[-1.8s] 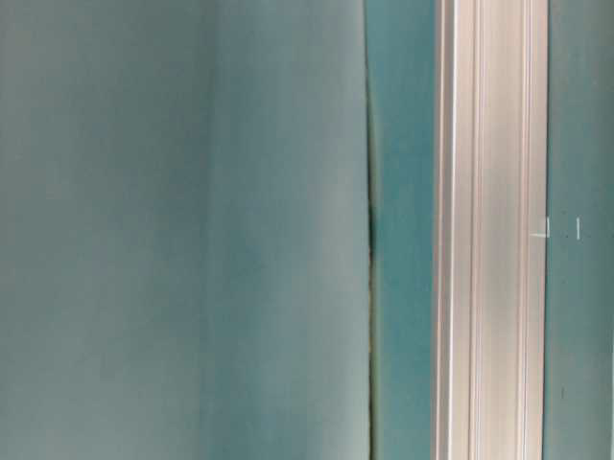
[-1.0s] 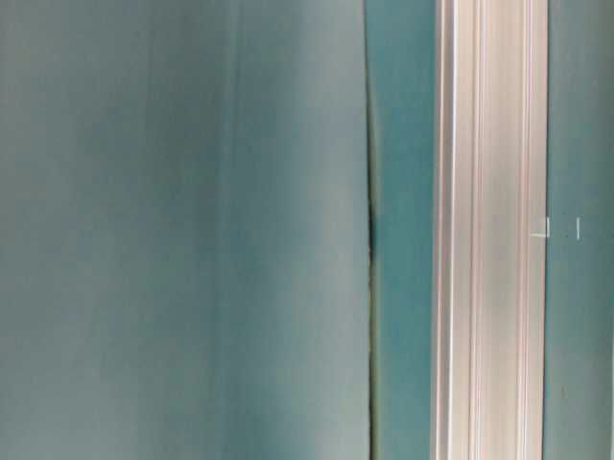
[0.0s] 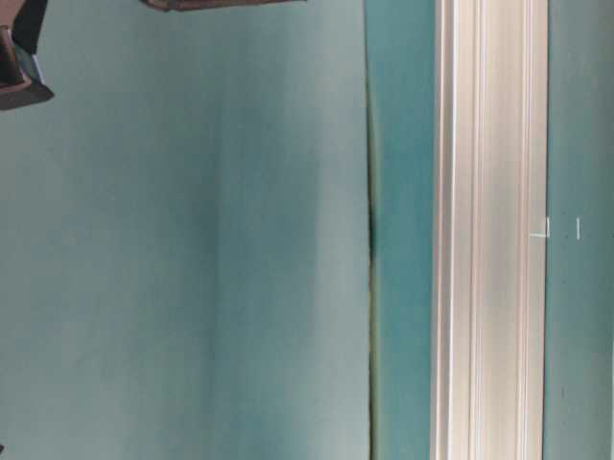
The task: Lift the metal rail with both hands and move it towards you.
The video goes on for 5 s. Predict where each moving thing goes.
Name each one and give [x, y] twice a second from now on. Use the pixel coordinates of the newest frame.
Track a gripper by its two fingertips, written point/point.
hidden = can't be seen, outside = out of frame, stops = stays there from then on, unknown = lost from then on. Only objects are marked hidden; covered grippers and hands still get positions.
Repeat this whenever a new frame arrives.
silver metal rail: [490, 232] [490, 232] [490, 232] [490, 232] [490, 232] [490, 232] [490, 232] [462, 232] [390, 234] [199, 232] [62, 230]
left gripper: outside outside [339, 456]/[309, 455] [408, 455]/[377, 444] [474, 457]/[441, 433] [517, 449]/[467, 422] [524, 448]/[479, 428] [488, 448]/[453, 435] [403, 450]/[374, 437] [224, 457]/[203, 449] outside
right gripper: [306, 0]/[297, 0] [329, 5]/[342, 0] [364, 11]/[396, 0] [416, 11]/[455, 0] [455, 7]/[494, 0] [478, 11]/[518, 0] [486, 8]/[522, 0] [462, 5]/[494, 0] [393, 5]/[426, 0] outside outside

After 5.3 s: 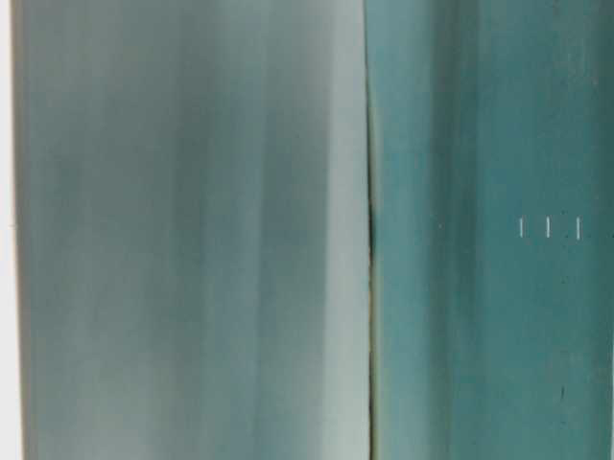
silver metal rail: [2, 228] [25, 230] [48, 232] [123, 235] [275, 239] [428, 244] [483, 239] [518, 237] [533, 235] [542, 234] [543, 232]

